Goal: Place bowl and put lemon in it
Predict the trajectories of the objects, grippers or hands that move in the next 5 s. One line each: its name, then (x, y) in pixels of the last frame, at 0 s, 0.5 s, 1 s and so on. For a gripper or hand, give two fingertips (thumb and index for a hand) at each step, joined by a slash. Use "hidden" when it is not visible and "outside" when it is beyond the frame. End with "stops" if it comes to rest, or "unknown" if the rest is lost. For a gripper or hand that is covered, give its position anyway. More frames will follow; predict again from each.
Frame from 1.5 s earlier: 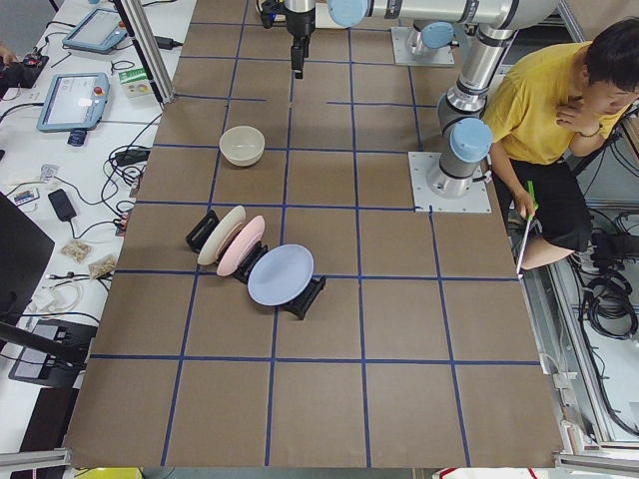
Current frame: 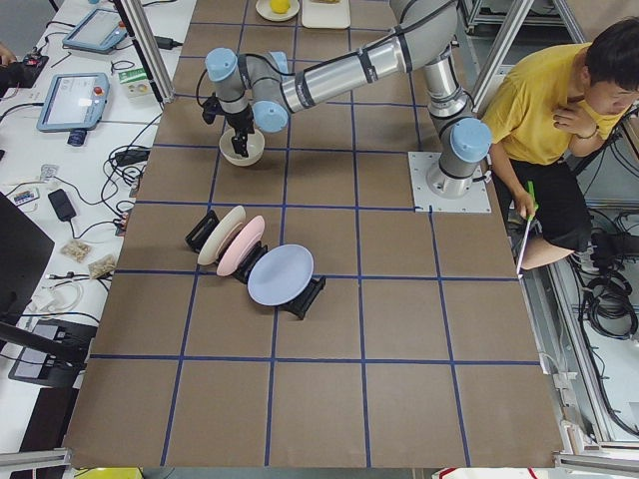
cream bowl: (242, 146) (242, 146) (242, 146) (246, 137) (263, 107) (274, 95) (282, 93) (288, 92) stops
yellow lemon: (280, 5) (280, 5) (280, 5) (280, 5) (280, 5) hidden hidden hidden hidden (281, 50) (283, 71)
right gripper: (245, 157)/(238, 152) (239, 167)/(233, 162) (238, 165)/(234, 161) (243, 154)/(240, 152) (264, 124)/(261, 122) (274, 109)/(271, 106) (278, 103)/(275, 99) (283, 96)/(280, 91) (292, 88)/(289, 82) (301, 79)/(299, 73) (301, 77)/(299, 71)
left gripper: outside outside outside outside (280, 9)/(280, 2) outside outside outside outside (282, 56)/(281, 46) (284, 76)/(282, 66)

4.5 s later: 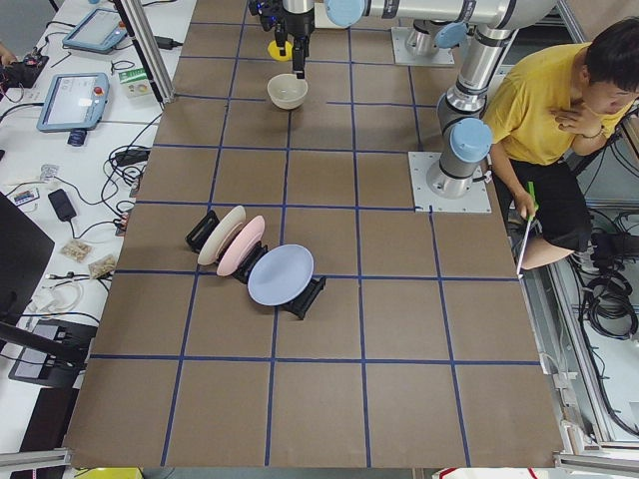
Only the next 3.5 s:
yellow lemon: (281, 50) (283, 71) (285, 83) (287, 90) stops
left gripper: (282, 56)/(281, 46) (284, 76)/(282, 66) (286, 88)/(284, 78) (288, 95)/(285, 85) (290, 99)/(286, 87) (288, 93)/(284, 81) (285, 82)/(282, 71) outside
hand on the right: (573, 105)/(553, 112) (572, 106)/(552, 112) (582, 113)/(564, 120) (598, 125)/(584, 133) (595, 131)/(584, 141) (589, 133)/(580, 144) (585, 135)/(577, 147) (584, 136)/(576, 147)

